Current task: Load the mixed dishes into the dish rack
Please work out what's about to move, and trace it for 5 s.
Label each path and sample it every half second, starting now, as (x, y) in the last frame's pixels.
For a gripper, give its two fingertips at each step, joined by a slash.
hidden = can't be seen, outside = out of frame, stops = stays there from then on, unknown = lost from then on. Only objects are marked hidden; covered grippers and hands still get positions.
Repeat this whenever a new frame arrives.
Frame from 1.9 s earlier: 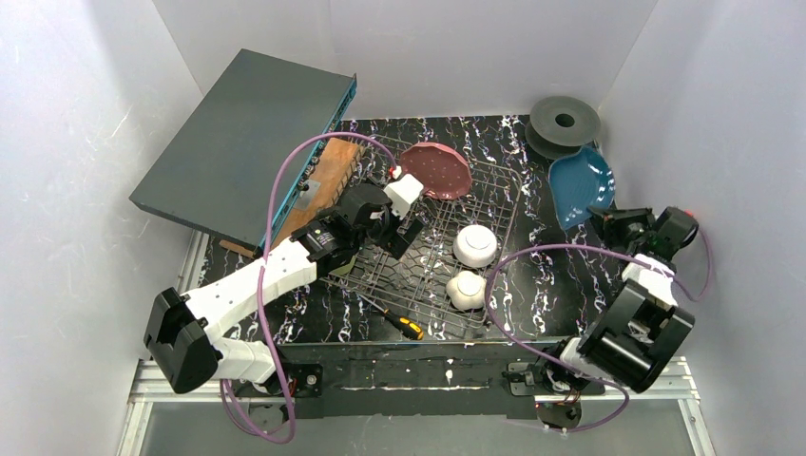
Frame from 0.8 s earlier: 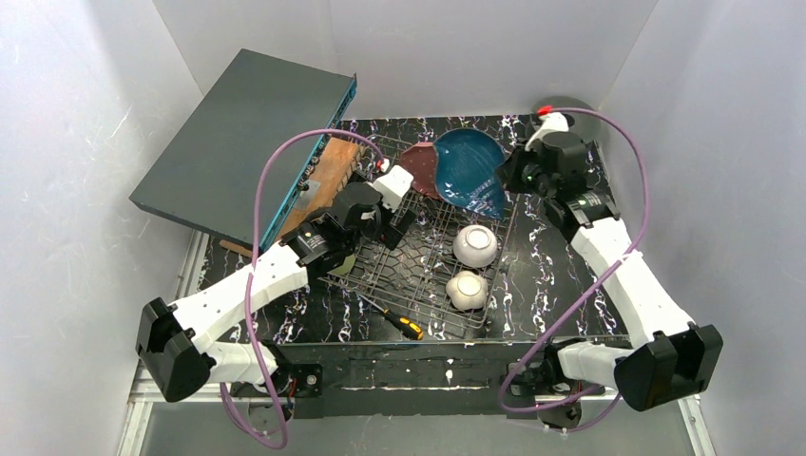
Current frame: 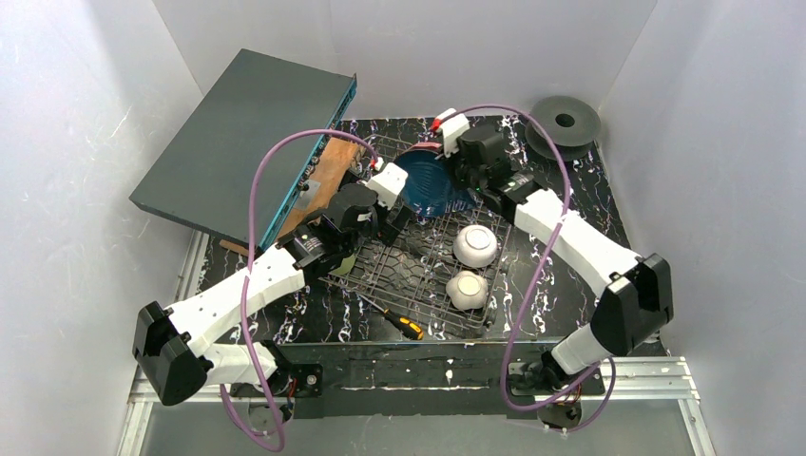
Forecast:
blue leaf-shaped plate: (432, 183) (424, 185) (424, 194) (426, 203) hidden hidden hidden (427, 214) (425, 218) (423, 224) (425, 230)
robot's right gripper: (448, 168)/(449, 167) (437, 165)/(438, 164) (439, 166)/(440, 165) (433, 176)/(434, 175) (431, 182)/(432, 181) (439, 192)/(440, 191) (437, 204)/(447, 198) (433, 210)/(456, 197) (430, 218)/(455, 202) (430, 227)/(456, 210) (431, 236)/(457, 219)

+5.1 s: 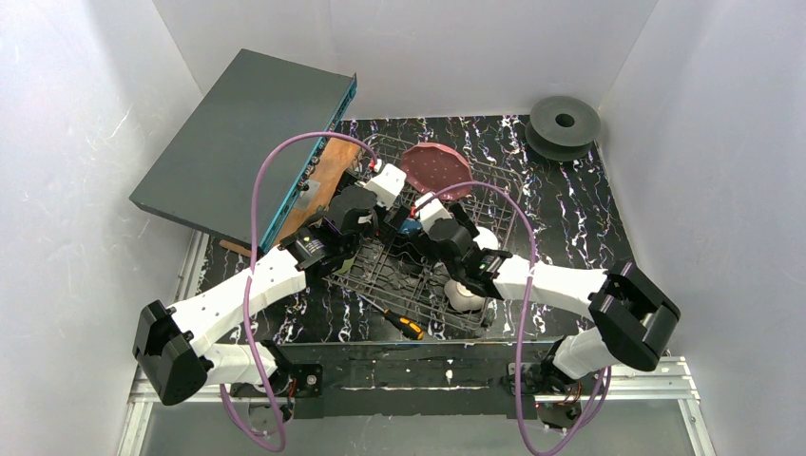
blue leaf-shaped plate: (426, 232) (426, 230) (433, 219) (434, 215) (435, 202) (434, 205) (433, 219) (431, 230) (425, 243) (408, 248) (392, 252)
robot's left gripper: (355, 191)/(391, 214) (355, 191)/(391, 214) (354, 191)/(390, 214) (350, 192)/(386, 214) (349, 187)/(387, 209) (347, 197)/(386, 215) (362, 248)/(393, 245) (381, 253)/(407, 245) (398, 251)/(402, 249) (374, 268)/(377, 267) (371, 271)/(373, 268)
robot's right gripper: (431, 236)/(457, 219) (428, 223)/(452, 207) (427, 209)/(435, 200) (426, 204)/(431, 199) (435, 190)/(439, 186) (460, 187)/(466, 184) (449, 221)/(454, 220) (438, 239)/(441, 239) (432, 247)/(434, 247) (431, 258)/(452, 245) (399, 306)/(411, 269)

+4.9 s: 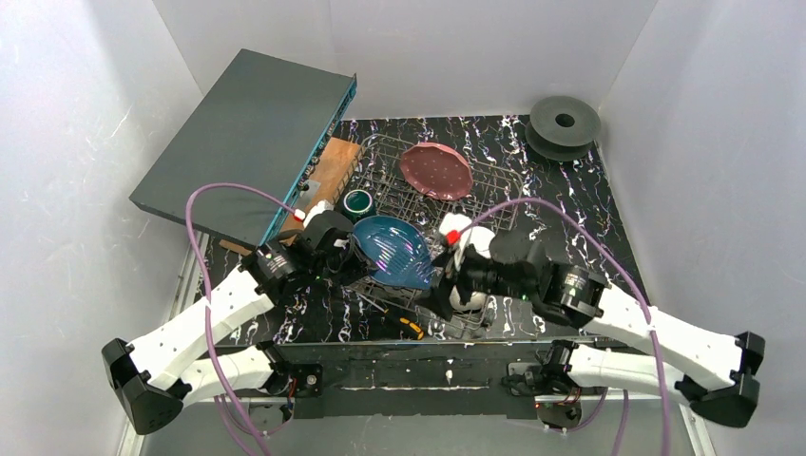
blue leaf-shaped plate: (393, 252) (388, 253) (387, 253) (423, 240) (423, 252) (407, 258) (397, 259) (393, 266) (390, 275) (394, 279) (396, 281)
robot's left gripper: (373, 267)/(376, 265) (370, 273)/(372, 270) (366, 275)/(369, 272) (362, 283)/(382, 250) (357, 242)/(380, 222) (322, 237)/(341, 235) (316, 245)/(336, 244) (315, 247)/(336, 246) stops
robot's right gripper: (414, 296)/(431, 262) (396, 290)/(405, 262) (394, 272)/(396, 262) (402, 272)/(404, 262) (428, 266)/(432, 258) (425, 280)/(428, 274) (404, 267)/(406, 263) (394, 273)/(395, 269) (389, 282)/(391, 277) (383, 287)/(388, 275) (382, 286)/(390, 267)

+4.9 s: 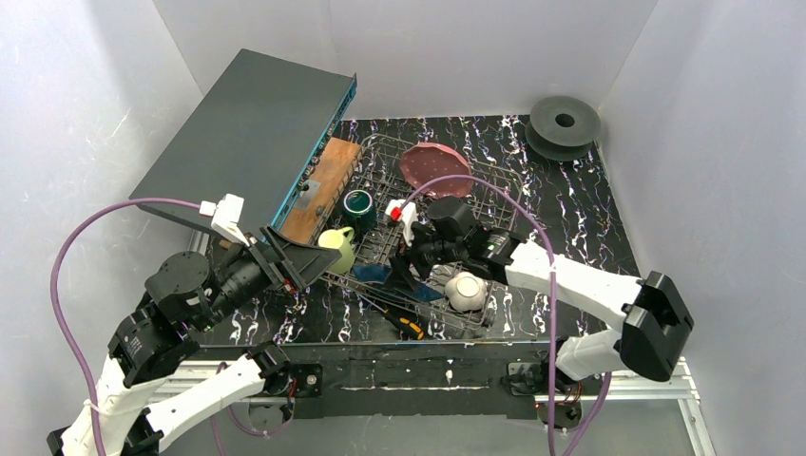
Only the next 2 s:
robot's left gripper: (319, 252)/(341, 249) (302, 251)/(325, 248) (275, 259)/(296, 258) (259, 260)/(279, 262) (257, 259)/(278, 262)
robot's right gripper: (383, 283)/(392, 261) (399, 260)/(420, 231) (453, 240)/(484, 216) (504, 216)/(544, 205) (518, 210)/(560, 203)

